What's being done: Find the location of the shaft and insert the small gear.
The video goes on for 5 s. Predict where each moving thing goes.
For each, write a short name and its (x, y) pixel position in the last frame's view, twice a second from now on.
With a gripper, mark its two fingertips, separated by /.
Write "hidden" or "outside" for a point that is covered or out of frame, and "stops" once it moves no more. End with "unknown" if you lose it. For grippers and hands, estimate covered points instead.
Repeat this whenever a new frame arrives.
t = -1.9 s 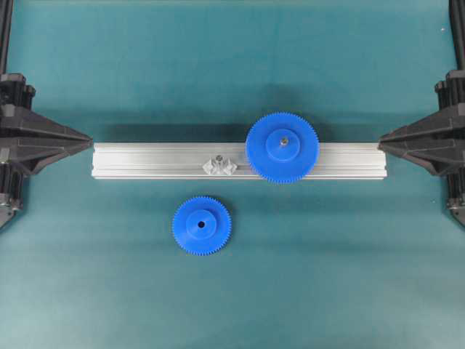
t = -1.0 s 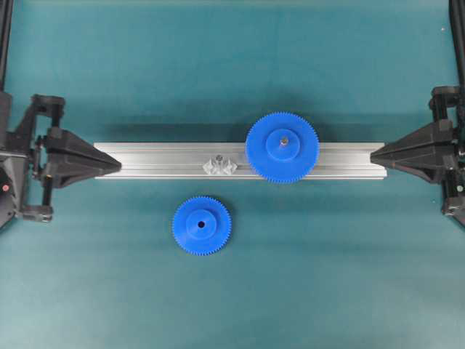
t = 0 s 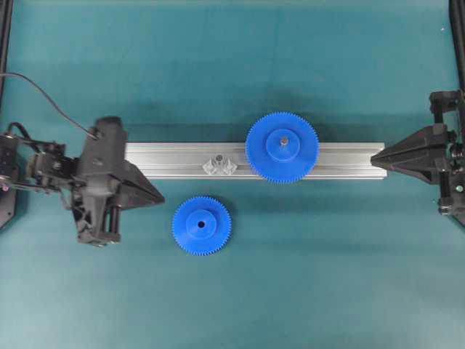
left gripper: (164, 198)/(164, 202) (180, 208)/(180, 212) (192, 214)/(192, 218) (198, 217)/(198, 221) (201, 219)/(201, 223) (201, 219)/(201, 223) (202, 218)/(202, 224) (203, 210)/(201, 235) (203, 208)/(201, 238) stops

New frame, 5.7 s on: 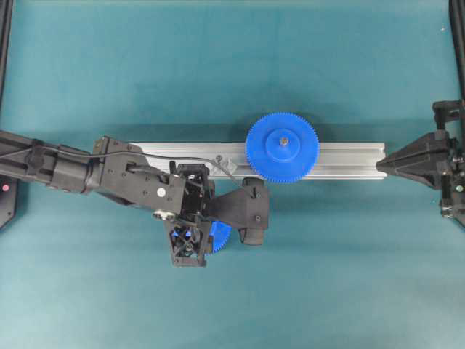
small blue gear: (201, 225) (204, 224) (208, 219) (214, 201) (219, 169) (223, 162) (227, 160) (225, 162) (221, 161) (220, 159) (220, 157)
left gripper: (202, 212)/(201, 239) (205, 210)/(203, 237) (209, 205)/(206, 233) (215, 187)/(212, 216) (222, 154)/(217, 184) (225, 147)/(221, 177) (228, 146)/(225, 175) (226, 147)/(225, 176) (222, 146)/(221, 176) (221, 144)/(219, 173) (221, 143)/(219, 172)

